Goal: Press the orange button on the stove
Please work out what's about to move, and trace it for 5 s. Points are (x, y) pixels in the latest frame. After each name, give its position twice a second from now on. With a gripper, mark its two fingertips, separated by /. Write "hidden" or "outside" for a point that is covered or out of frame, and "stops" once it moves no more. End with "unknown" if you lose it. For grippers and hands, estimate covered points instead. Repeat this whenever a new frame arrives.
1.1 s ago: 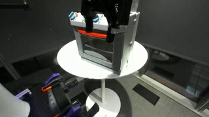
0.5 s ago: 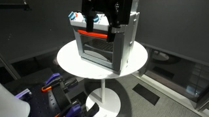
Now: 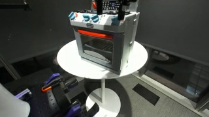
black two-finger gripper: (100, 14)/(121, 20) outside (123, 0)/(141, 2) stops

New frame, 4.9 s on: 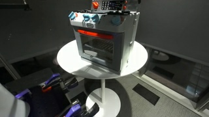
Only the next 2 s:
black two-finger gripper: (122, 0)/(139, 3) (122, 0)/(139, 4) (118, 0)/(135, 3) outside outside

